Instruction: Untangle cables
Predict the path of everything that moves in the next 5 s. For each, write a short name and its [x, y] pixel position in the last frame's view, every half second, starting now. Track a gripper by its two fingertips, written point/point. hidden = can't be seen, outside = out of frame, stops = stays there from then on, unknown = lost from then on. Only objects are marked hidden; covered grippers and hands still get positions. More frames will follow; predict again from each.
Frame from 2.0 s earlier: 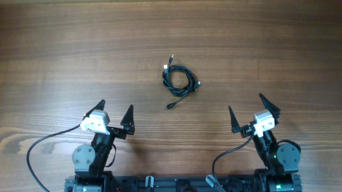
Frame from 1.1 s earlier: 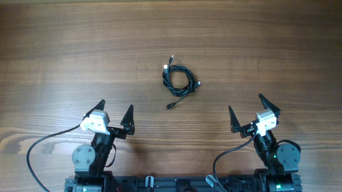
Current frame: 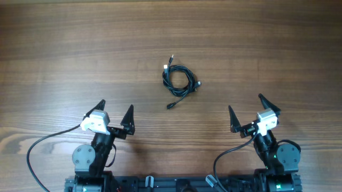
black cable bundle: [180, 82] [180, 82] [180, 82] [180, 82] [180, 82] [180, 82] [180, 82] [182, 84] [181, 67] [179, 67] [179, 76]
robot's left gripper: [105, 101]/[131, 105] [107, 96]/[132, 100] [110, 84]/[136, 86] [133, 75]/[157, 79] [146, 77]/[161, 74] [160, 80]/[169, 74] [168, 88]/[174, 85] [171, 86]/[172, 85] [173, 58]/[173, 58] [175, 60]/[175, 60] [156, 66]/[156, 66]
robot's right gripper: [230, 106]/[258, 95] [227, 108]/[253, 96] [227, 93]/[253, 81] [226, 69]/[251, 60] [221, 68]/[244, 63] [223, 66]/[246, 64] [223, 66]/[246, 65] [221, 67]/[244, 66] [217, 64]/[237, 62] [207, 64]/[223, 62] [223, 58]/[243, 60]

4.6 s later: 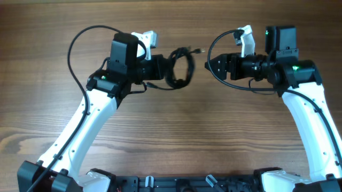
black cable bundle: [179, 68] [179, 78] [179, 88] [182, 89] [182, 90] [185, 83] [189, 76] [192, 68] [192, 68] [189, 65] [183, 61]
robot's left gripper: [171, 63]/[171, 63] [164, 74]/[164, 74] [189, 87]/[203, 93] [183, 88]/[194, 91] [181, 94]/[191, 97] [186, 96]/[186, 96] [189, 73]/[189, 73] [193, 70]/[193, 70] [193, 70]/[193, 70] [193, 69]/[193, 69] [173, 50]/[173, 50]
robot's right gripper: [206, 65]/[222, 62] [235, 55]/[255, 60] [246, 53]/[267, 60] [246, 53]/[266, 60] [246, 55]/[266, 62] [246, 55]/[266, 62] [231, 53]/[246, 55] [203, 60]/[215, 60] [194, 59]/[204, 59] [200, 62]/[202, 62] [212, 62]/[215, 63]

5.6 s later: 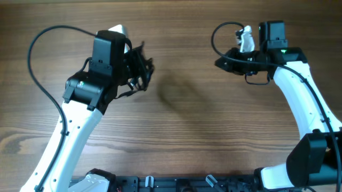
black cable bundle: [141, 69] [165, 71] [171, 74] [168, 73] [171, 70] [178, 67] [185, 64] [191, 71] [198, 82] [204, 92] [206, 94]
robot's left gripper: [142, 57]/[142, 57] [169, 62]/[169, 62] [167, 60]/[168, 60] [166, 57]/[166, 57] [166, 55]/[166, 55] [165, 56]/[165, 56] [149, 66]/[149, 66] [142, 67]/[142, 67] [153, 71]/[154, 71] [164, 77]/[171, 77] [185, 81]/[196, 83]
robot's right gripper: [214, 63]/[218, 64] [189, 63]/[198, 61] [186, 63]/[196, 63] [172, 65]/[183, 71] [165, 60]/[174, 67] [170, 63]/[171, 63] [195, 51]/[195, 52] [230, 66]/[230, 66] [236, 73]/[236, 73] [232, 74]/[233, 74] [232, 74]/[233, 75]

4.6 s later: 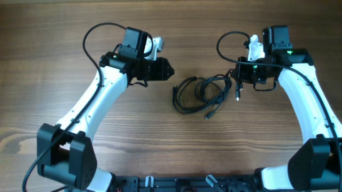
black cable bundle: [206, 94] [206, 94] [206, 94] [207, 92] [209, 91] [206, 90] [188, 88] [181, 86] [176, 84] [171, 83] [175, 93]
robot's left gripper: [166, 71]/[175, 71] [187, 82]/[199, 83] [193, 82]/[206, 85] [199, 86]/[208, 87] [206, 87]/[208, 88] [207, 73]/[207, 73] [203, 57]/[203, 57] [183, 27]/[183, 27] [181, 26]/[181, 26] [171, 47]/[171, 47] [134, 58]/[153, 56]
robot's right gripper: [232, 74]/[233, 75] [232, 74]/[233, 75] [232, 74]/[233, 75] [232, 75]/[233, 75] [227, 72]/[232, 73] [222, 68]/[229, 70] [222, 67]/[229, 69] [215, 66]/[223, 68] [195, 63]/[204, 67] [204, 63]/[216, 69] [223, 62]/[237, 69]

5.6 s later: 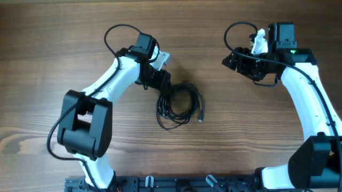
black cable bundle: [179, 105] [180, 104] [183, 93] [182, 56] [187, 54] [175, 52] [180, 47] [180, 46] [176, 49] [177, 60] [188, 76]
robot's left gripper: [158, 82]/[170, 86] [164, 92]/[172, 95] [172, 89]/[172, 89] [174, 52]/[174, 52] [182, 47]/[182, 47] [174, 39]/[174, 39] [177, 34]/[177, 34] [178, 29]/[178, 29] [173, 29]/[173, 29] [144, 50]/[145, 49] [153, 67]/[153, 67]
robot's right gripper: [223, 62]/[237, 69] [223, 62]/[237, 69] [219, 60]/[232, 66] [186, 47]/[196, 50] [185, 42]/[194, 46] [178, 50]/[187, 51] [173, 43]/[179, 40] [166, 39]/[172, 36] [176, 41]/[177, 41] [191, 57]/[191, 57] [198, 68]/[198, 68]

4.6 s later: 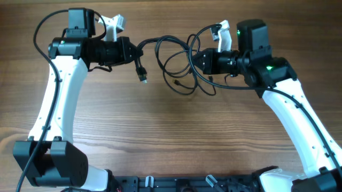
black cable bundle: [178, 64] [191, 78] [173, 76] [175, 71] [177, 69] [180, 67] [190, 62] [240, 63] [209, 71] [194, 83] [199, 84]
robot's left gripper: [140, 54]/[141, 54] [160, 67]/[160, 67] [167, 59]/[167, 59] [168, 52]/[168, 52] [172, 51]/[172, 51] [136, 57]/[136, 57] [131, 55]/[131, 55] [97, 57]/[97, 57] [104, 58]/[104, 58] [110, 58]/[110, 58] [179, 71]/[192, 70]
robot's right gripper: [192, 60]/[192, 60] [199, 69]/[199, 69] [197, 58]/[207, 58] [171, 51]/[181, 52] [169, 46]/[170, 47] [202, 56]/[202, 56] [210, 57]/[210, 57] [267, 55]/[268, 55] [223, 61]/[223, 61] [193, 73]/[210, 70] [230, 60]/[250, 66]

